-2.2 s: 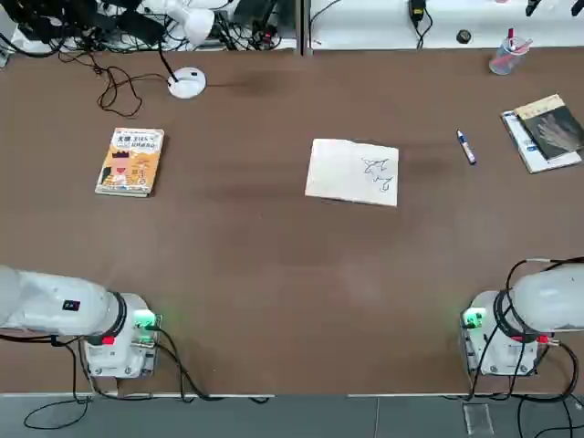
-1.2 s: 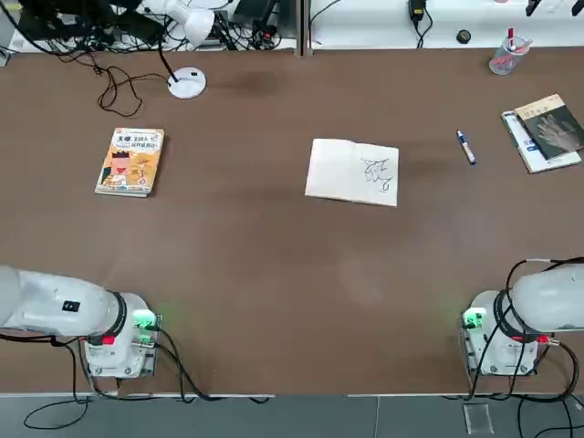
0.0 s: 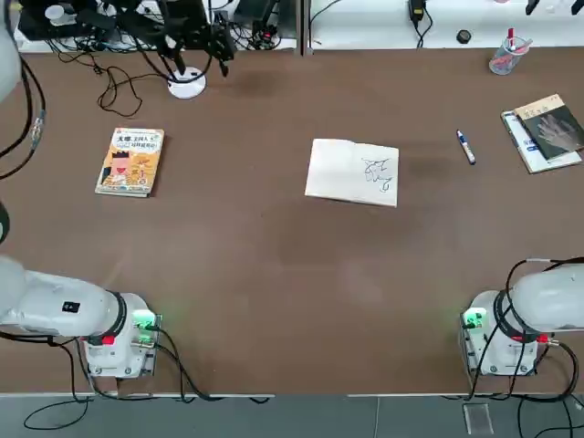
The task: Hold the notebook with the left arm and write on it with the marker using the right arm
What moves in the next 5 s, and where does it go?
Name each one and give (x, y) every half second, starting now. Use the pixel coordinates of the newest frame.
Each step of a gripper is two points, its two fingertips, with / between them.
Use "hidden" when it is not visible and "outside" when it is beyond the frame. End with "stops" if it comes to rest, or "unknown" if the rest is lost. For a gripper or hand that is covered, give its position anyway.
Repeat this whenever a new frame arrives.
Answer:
left gripper: (182, 73)/(224, 76) (212, 89)/(253, 91) (234, 105)/(274, 107) (255, 120)/(294, 122) (270, 128)/(306, 129) (273, 133)/(307, 134) (278, 139)/(311, 140) (284, 146)/(316, 147) (289, 152)/(320, 153) (294, 158)/(325, 158) (297, 162)/(327, 162)

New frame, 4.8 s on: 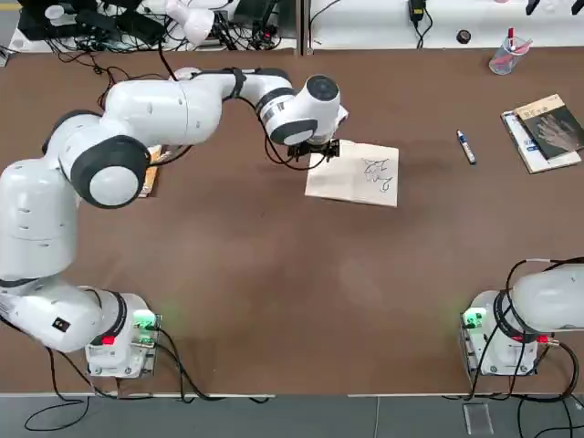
right gripper: (528, 15)/(574, 15) (528, 15)/(574, 15) (528, 16)/(574, 16) (527, 16)/(572, 16) (526, 17)/(571, 17) (524, 19)/(569, 19) (523, 22)/(567, 21) (521, 25)/(565, 24) (521, 31)/(564, 29) (522, 42)/(563, 36) (509, 60)/(544, 54)

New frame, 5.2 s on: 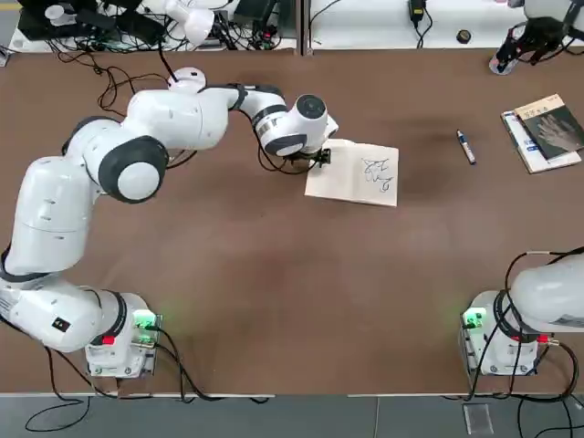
right gripper: (499, 70)/(532, 64) (486, 90)/(504, 83) (472, 112)/(480, 105) (467, 128)/(471, 120) (465, 139)/(468, 131) (464, 149)/(466, 140) (461, 153)/(468, 143) (460, 156)/(470, 145) (459, 158)/(471, 147) stops

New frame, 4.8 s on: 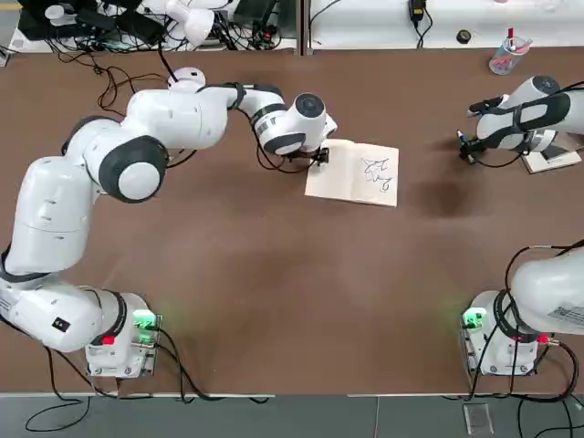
blue and white marker: (466, 147) (466, 147) (466, 147) (461, 144) (448, 137) (428, 127) (415, 121) (404, 126) (401, 146) (401, 154) (397, 161)
right gripper: (462, 157)/(471, 151) (465, 153)/(471, 151) (465, 153)/(471, 151) (459, 149)/(465, 148) (444, 140)/(451, 140) (421, 131)/(428, 133) (406, 124)/(412, 128) (394, 127)/(400, 133) (392, 147)/(398, 153) (392, 154)/(397, 161) (388, 161)/(392, 167)

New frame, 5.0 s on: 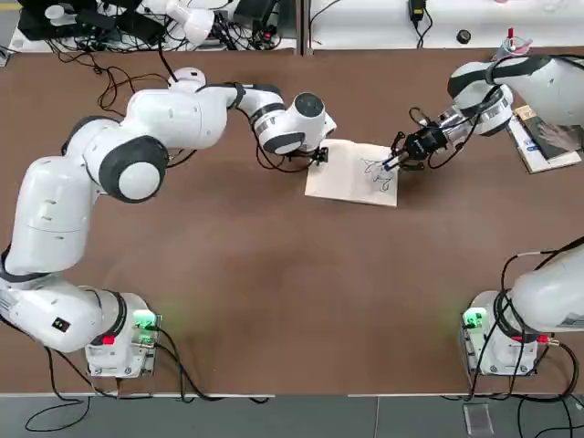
blue and white marker: (397, 161) (387, 158) (383, 157) (383, 154) (383, 154) (382, 158) (382, 160) (382, 162) stops
right gripper: (388, 161)/(392, 167) (378, 158)/(382, 164) (374, 156)/(379, 162) (374, 153)/(379, 160) (374, 153)/(379, 160) (373, 157)/(378, 163) (373, 160)/(378, 166) (372, 161)/(377, 168) stops

